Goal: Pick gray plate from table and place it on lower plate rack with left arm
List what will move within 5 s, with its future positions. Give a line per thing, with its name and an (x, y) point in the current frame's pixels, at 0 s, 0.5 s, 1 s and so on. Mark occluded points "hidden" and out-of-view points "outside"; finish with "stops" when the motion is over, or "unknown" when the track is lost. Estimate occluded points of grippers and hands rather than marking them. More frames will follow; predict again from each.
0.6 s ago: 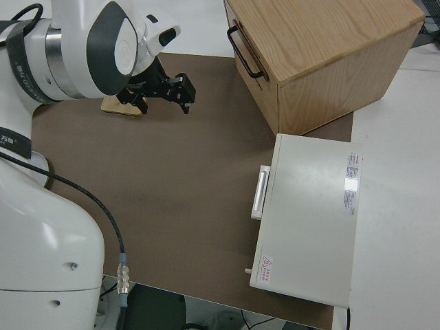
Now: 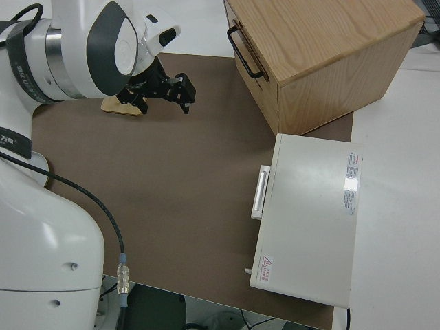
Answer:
gray plate: (23, 174) (23, 174) (23, 174) (23, 174) (23, 174) (23, 174) (23, 174) (23, 173) (24, 171) (22, 164) (19, 158)

